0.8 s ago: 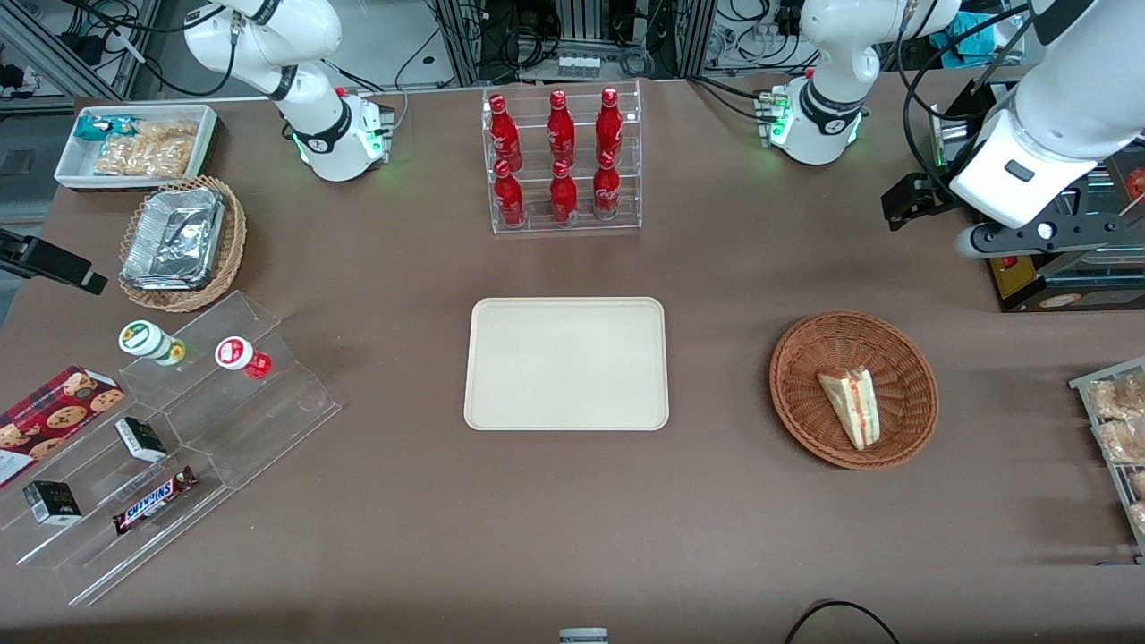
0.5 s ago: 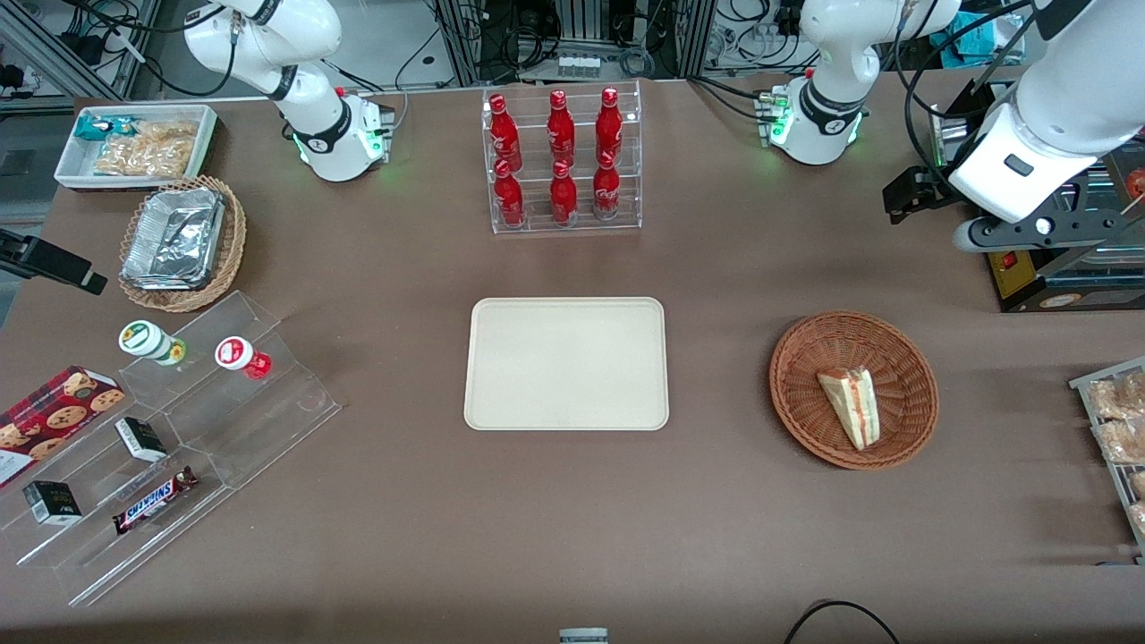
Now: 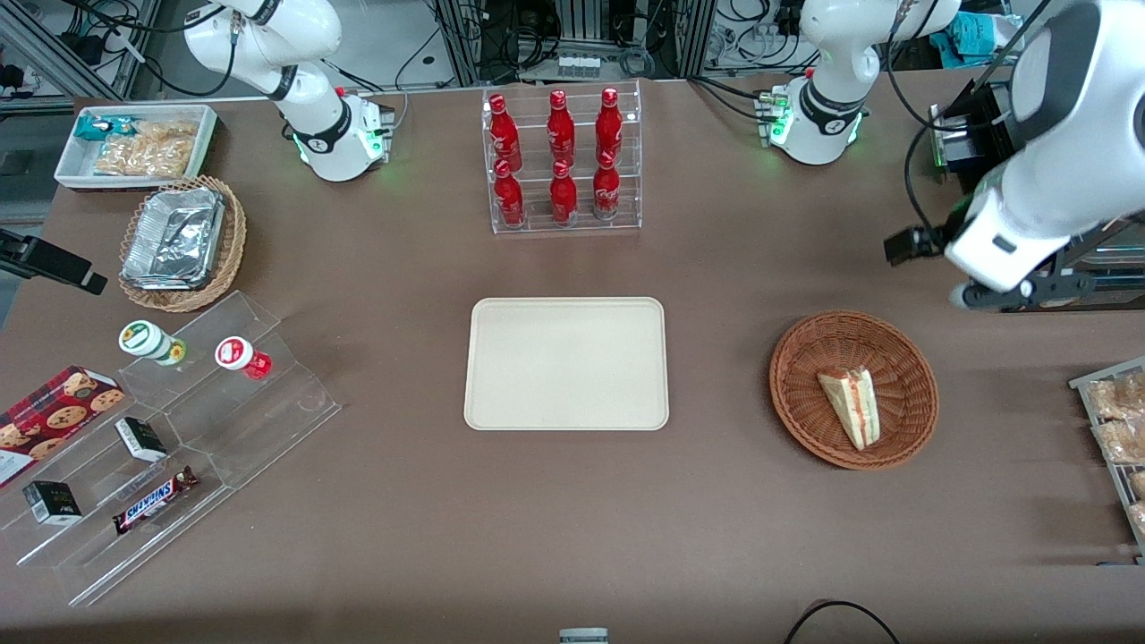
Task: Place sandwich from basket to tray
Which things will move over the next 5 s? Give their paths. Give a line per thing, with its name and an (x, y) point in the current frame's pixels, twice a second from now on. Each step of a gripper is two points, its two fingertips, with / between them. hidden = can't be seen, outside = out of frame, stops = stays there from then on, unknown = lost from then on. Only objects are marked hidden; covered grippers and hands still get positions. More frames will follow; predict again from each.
triangular sandwich: (852, 404) (852, 404) (852, 404) (852, 406) (851, 409) (850, 410) (850, 410) (850, 408) (850, 406) (841, 397) (829, 387)
gripper: (895, 259)/(963, 251) (868, 326)/(923, 312) (857, 361)/(902, 339) (845, 373)/(884, 347) (837, 380)/(874, 351) (825, 382)/(860, 352) (833, 385)/(865, 352) (844, 389)/(874, 352) (834, 403)/(862, 367) (828, 411)/(850, 382) (841, 398)/(849, 390)

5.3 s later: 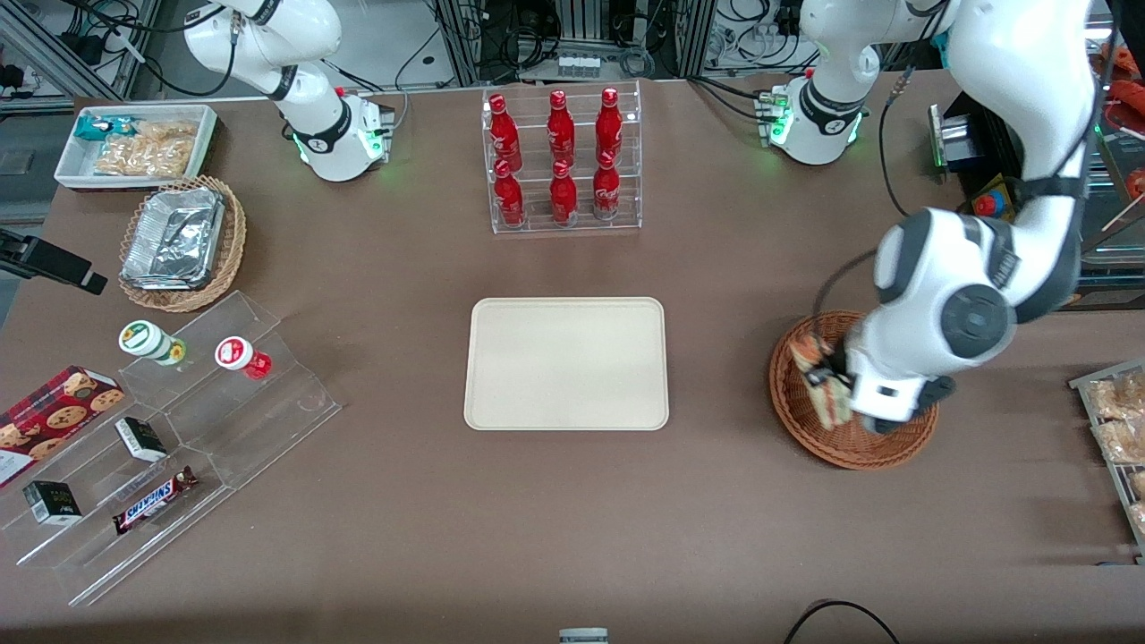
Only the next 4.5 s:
triangular sandwich: (823, 381) (719, 364) (614, 347) (563, 341) (572, 343) stops
gripper: (817, 369)/(824, 364) (644, 309)/(653, 307) (558, 313)/(568, 312) (555, 320)/(568, 318) (553, 330)/(588, 325) (589, 355)/(641, 342) (785, 309)/(853, 298) (890, 250)/(966, 239) (872, 220)/(948, 212) (873, 192)/(950, 182)

